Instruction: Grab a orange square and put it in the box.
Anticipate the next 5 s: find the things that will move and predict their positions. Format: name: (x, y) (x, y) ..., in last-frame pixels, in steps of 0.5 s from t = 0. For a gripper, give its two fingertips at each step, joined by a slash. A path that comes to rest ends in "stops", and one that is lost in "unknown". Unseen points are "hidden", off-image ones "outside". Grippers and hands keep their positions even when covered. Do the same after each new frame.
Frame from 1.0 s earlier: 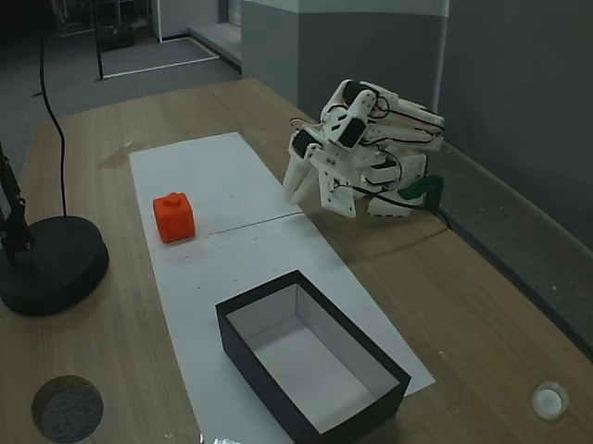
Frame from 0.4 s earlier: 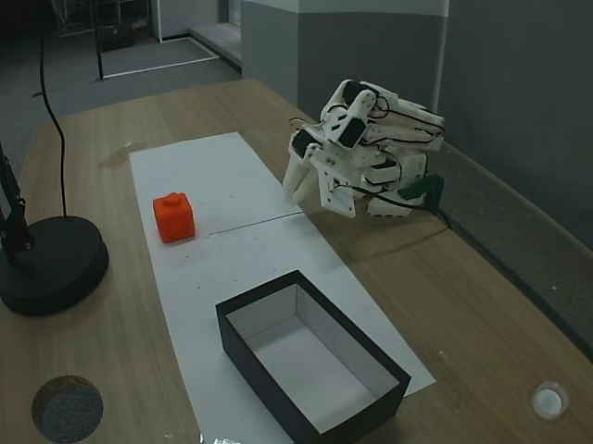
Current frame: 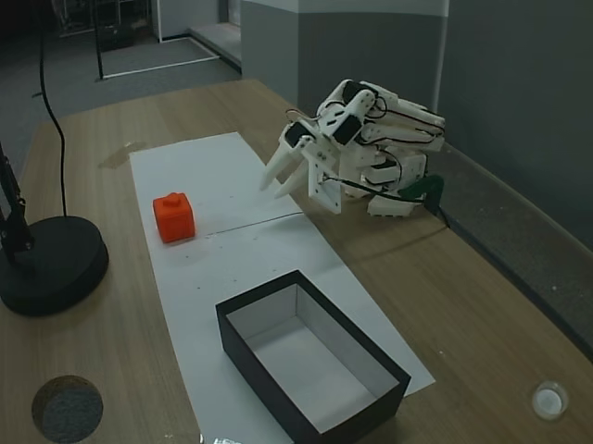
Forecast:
orange cube: (173, 217) (173, 217) (173, 217) (173, 217) (177, 218) (207, 197) (294, 121) (372, 209) (302, 287) (326, 307) (314, 341)
white robot gripper: (261, 189)/(276, 196) (239, 84)/(258, 140) (170, 144)/(224, 170) (152, 181)/(207, 195) (150, 212)/(200, 217) (190, 196)/(223, 194) (286, 112)/(311, 113) (374, 210)/(375, 196) (295, 295)/(308, 274) (316, 304)/(326, 283) (276, 271)/(291, 262)

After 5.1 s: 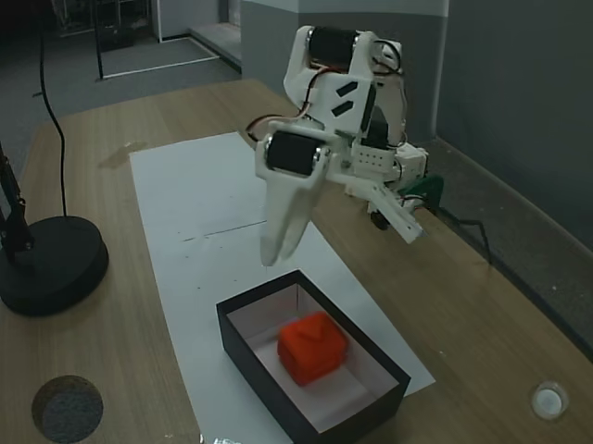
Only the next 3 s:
white robot gripper: (268, 265)/(284, 257) outside outside (359, 13)/(358, 18) (296, 64)/(295, 70) (269, 128)/(271, 134) (283, 189)/(289, 193)

